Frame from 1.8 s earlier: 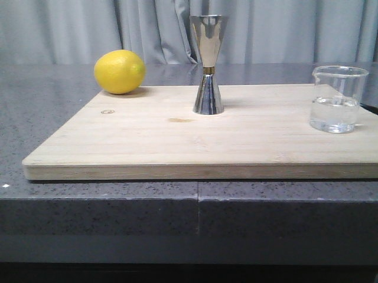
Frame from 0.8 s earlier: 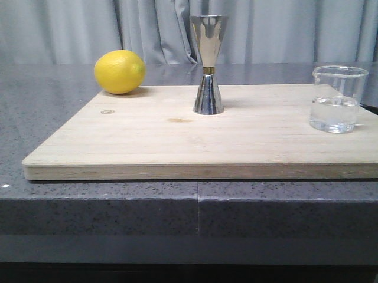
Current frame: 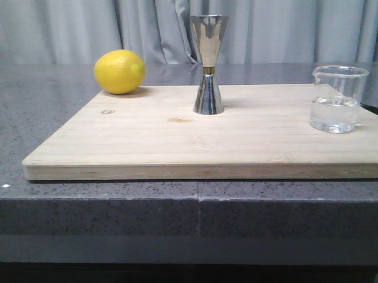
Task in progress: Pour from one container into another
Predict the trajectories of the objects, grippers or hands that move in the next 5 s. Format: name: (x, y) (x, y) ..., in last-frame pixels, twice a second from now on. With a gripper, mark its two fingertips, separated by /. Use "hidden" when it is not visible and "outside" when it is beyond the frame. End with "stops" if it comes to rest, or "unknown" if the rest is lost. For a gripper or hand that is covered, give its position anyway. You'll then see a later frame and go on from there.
robot's left gripper: outside outside outside outside outside (152, 53)/(191, 54) (163, 38)/(194, 33) (186, 59)/(214, 56) (201, 63)/(229, 60) (208, 73)/(235, 71) (209, 76)/(234, 74)
robot's right gripper: outside outside outside outside outside outside outside (361, 111)/outside (343, 102)/outside (337, 97)/(372, 92) (337, 95)/(371, 89)

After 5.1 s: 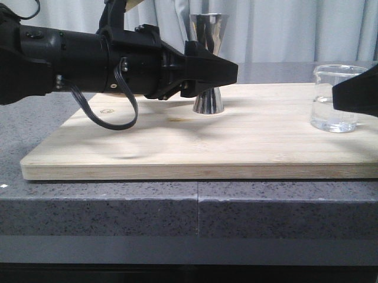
steel double-cone jigger: (209, 65) (209, 65) (209, 65) (212, 64) (215, 63) (219, 55) (224, 45) (229, 35) (230, 36) stops
small clear glass beaker: (337, 99) (337, 99) (337, 99) (337, 99) (337, 99) (333, 98) (327, 97) (322, 96) stops
robot's left gripper: (209, 76)/(234, 74) (210, 73)/(235, 72) (213, 86)/(237, 85) (221, 79)/(234, 78) (229, 77)/(237, 76) (239, 63)/(246, 62) (243, 48)/(250, 47) (245, 46)/(252, 45) (246, 48)/(254, 47) stops
robot's right gripper: (337, 95)/(371, 89) (337, 95)/(371, 89) (337, 94)/(371, 89) (336, 94)/(371, 88) (335, 97)/(369, 90) (314, 114)/(347, 106) (310, 101)/(343, 92) (307, 96)/(339, 88) (293, 94)/(325, 87) (284, 100)/(315, 92) (287, 98)/(313, 92)

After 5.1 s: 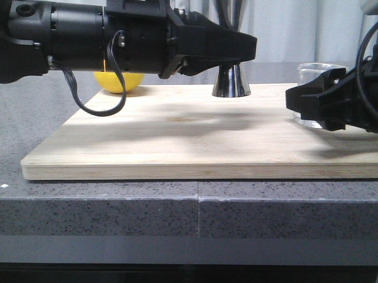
steel double-cone jigger: (231, 37) (235, 40) (237, 43) (239, 41) (243, 40) (244, 37) (245, 40) stops
small clear glass beaker: (319, 96) (325, 62) hidden hidden hidden hidden hidden hidden hidden hidden hidden
robot's left gripper: (247, 50)/(254, 49) (252, 52)/(259, 51) (254, 57)/(260, 56) (257, 52)/(263, 52) (262, 51)/(268, 50) (264, 48)/(270, 47) (265, 53)/(271, 52) stops
robot's right gripper: (287, 98)/(313, 92) (294, 65)/(321, 60) outside outside outside outside outside outside outside outside outside

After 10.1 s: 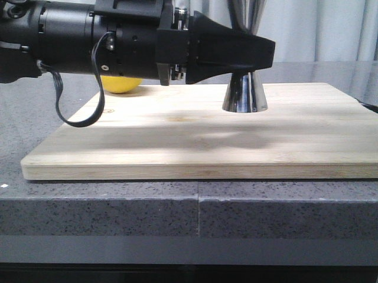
steel double-cone jigger: (246, 44) (246, 44) (246, 44) (246, 45) (246, 45) (246, 46) (246, 47) (246, 48) (246, 48) (242, 47) (223, 40)
small clear glass beaker: hidden (322, 2) (316, 18) (306, 44) (298, 66) (298, 69) (297, 73) stops
robot's left gripper: (266, 55)/(271, 54) (266, 55)/(271, 54) (266, 55)/(271, 54) (266, 55)/(271, 54) (266, 55)/(271, 54) (266, 57)/(271, 57) (266, 58)/(271, 58) (266, 58)/(271, 58) (266, 58)/(271, 58) (266, 58)/(271, 58) (252, 59)/(257, 59)
robot's right gripper: outside outside (293, 33)/(311, 28) (276, 65)/(292, 60) (275, 72)/(290, 67) (272, 81)/(287, 76) (271, 80)/(286, 75) (269, 85)/(288, 78) (268, 80)/(294, 73) (272, 56)/(299, 49) outside

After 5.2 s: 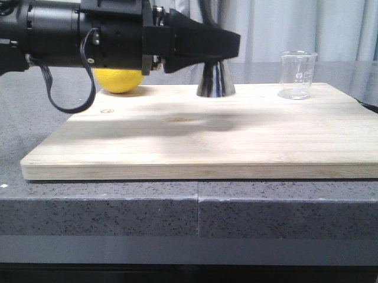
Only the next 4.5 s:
steel double-cone jigger: (215, 38) (196, 31) (193, 45) (194, 59) (194, 63) (194, 64) stops
robot's left gripper: (232, 45)/(237, 45) (209, 36)/(214, 36) (208, 57)/(212, 58) (208, 70)/(212, 70) (208, 72)/(213, 73) (209, 73)/(213, 75) (209, 75)/(214, 76) (207, 75)/(216, 77) (196, 67)/(210, 71) (192, 68)/(203, 72)

